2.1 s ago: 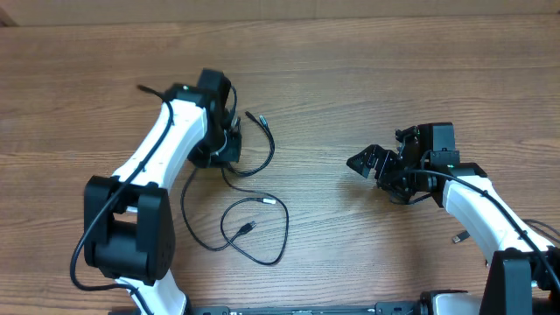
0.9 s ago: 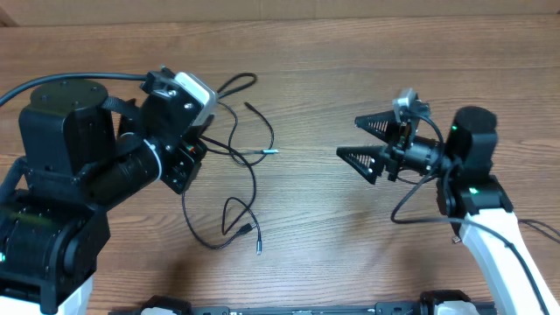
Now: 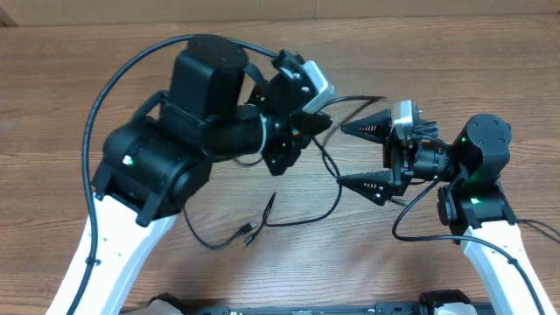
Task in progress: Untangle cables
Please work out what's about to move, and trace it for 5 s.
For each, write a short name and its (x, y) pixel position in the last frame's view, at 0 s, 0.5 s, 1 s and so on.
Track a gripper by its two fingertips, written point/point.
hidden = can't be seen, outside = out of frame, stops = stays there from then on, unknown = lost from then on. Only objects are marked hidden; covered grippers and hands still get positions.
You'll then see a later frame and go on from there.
black cable with silver plugs: (324, 171) (352, 168) (359, 166) (365, 161) (394, 158) (437, 156) (481, 153) (498, 154) (496, 156) stops
robot's left gripper: (328, 123)/(328, 123) (363, 126)/(363, 126) (384, 140)/(384, 140) (364, 115)/(381, 139) (335, 93)/(379, 139) (326, 107)/(368, 151) stops
robot's right gripper: (340, 176)/(343, 129) (338, 162)/(348, 120) (343, 142)/(344, 137) (345, 133)/(345, 132) (429, 97)/(429, 97) (541, 97)/(542, 97) outside outside outside outside (532, 92)/(527, 112)

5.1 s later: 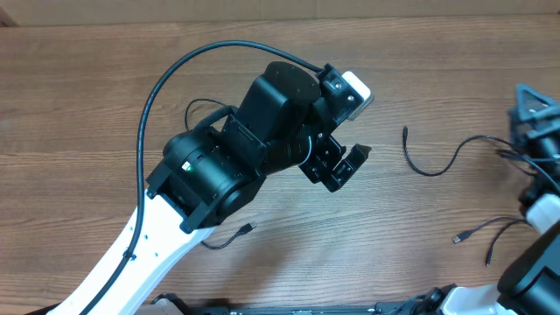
black USB cable with black plugs: (222, 168) (222, 168) (222, 168) (222, 168) (222, 168) (222, 168) (222, 168) (224, 169) (227, 171) (215, 127) (241, 148)
robot's left gripper: (325, 107)/(367, 151) (325, 107)/(367, 151) (309, 104)/(354, 145) (174, 98)/(230, 103) (180, 110)/(227, 112) (162, 139)/(203, 136) (173, 132)/(208, 127) (189, 141)/(207, 138) (205, 142)/(205, 142) (212, 96)/(213, 96) (235, 121)/(235, 122)
robot's right gripper: (515, 88)/(511, 107) (360, 101)/(370, 113) (288, 156)/(314, 155) (292, 150)/(323, 149) (307, 148)/(341, 150) (312, 148)/(347, 151) (311, 148)/(346, 150) (311, 148)/(346, 150) (312, 149)/(347, 152) (291, 155)/(320, 144) (294, 167)/(317, 134)

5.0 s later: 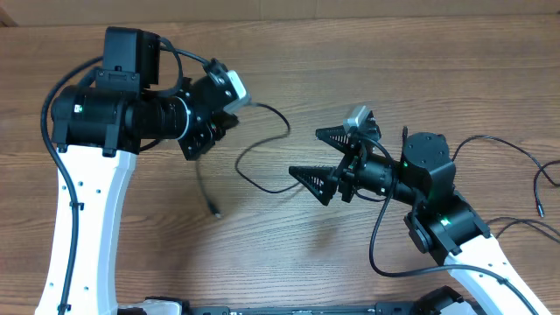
black USB cable with black plugs: (243, 151) (277, 169) (289, 174) (294, 174) (313, 157) (362, 130) (418, 116) (423, 96) (483, 54) (495, 79) (507, 103)
robot's left gripper: (240, 124)/(240, 124) (278, 144)/(278, 144) (277, 144)/(277, 144) (274, 117)/(280, 173) (266, 116)/(274, 170) (248, 75)/(284, 111) (241, 72)/(285, 92) stops
robot's right gripper: (294, 167)/(317, 133) (294, 175)/(306, 140) (299, 159)/(299, 159) (304, 147)/(304, 147) (335, 112)/(335, 112) (418, 82)/(418, 82) (469, 78)/(469, 78) (472, 40)/(472, 40) outside outside (544, 46)/(547, 80)

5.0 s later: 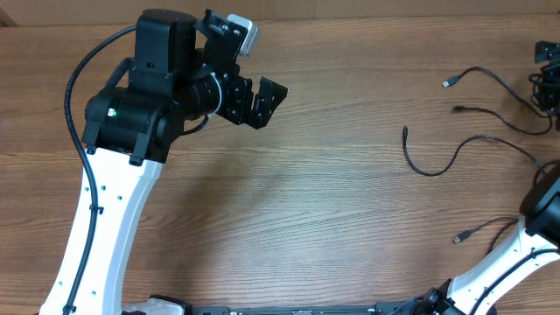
black USB cable with black plugs: (507, 103) (508, 104) (511, 108) (514, 114) stops
robot's left gripper: (241, 72)/(284, 92) (240, 72)/(284, 92) (241, 72)/(284, 92) (241, 72)/(284, 92) (240, 72)/(284, 92) (241, 72)/(284, 92) (241, 72)/(284, 92) (232, 83)/(277, 100) (215, 107)/(260, 128) (196, 141)/(243, 161) (168, 162)/(216, 175)
robot's right gripper: (544, 46)/(547, 80) outside outside outside (439, 63)/(473, 87) (420, 68)/(455, 89) stops

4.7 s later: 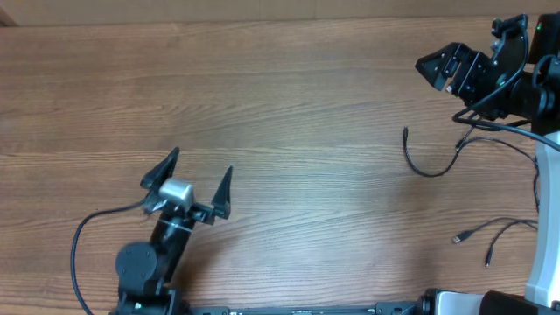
robot's left gripper: (181, 149)/(230, 166) (164, 167)/(213, 178) (155, 185)/(200, 184) stops
robot's right gripper: (420, 68)/(455, 89) (420, 68)/(455, 89) (420, 68)/(455, 89) (420, 68)/(455, 89) (420, 68)/(455, 89) (423, 67)/(458, 88) (423, 74)/(464, 85) (414, 121)/(455, 122) (412, 155)/(455, 146) (403, 169)/(441, 169) (407, 176)/(449, 174)

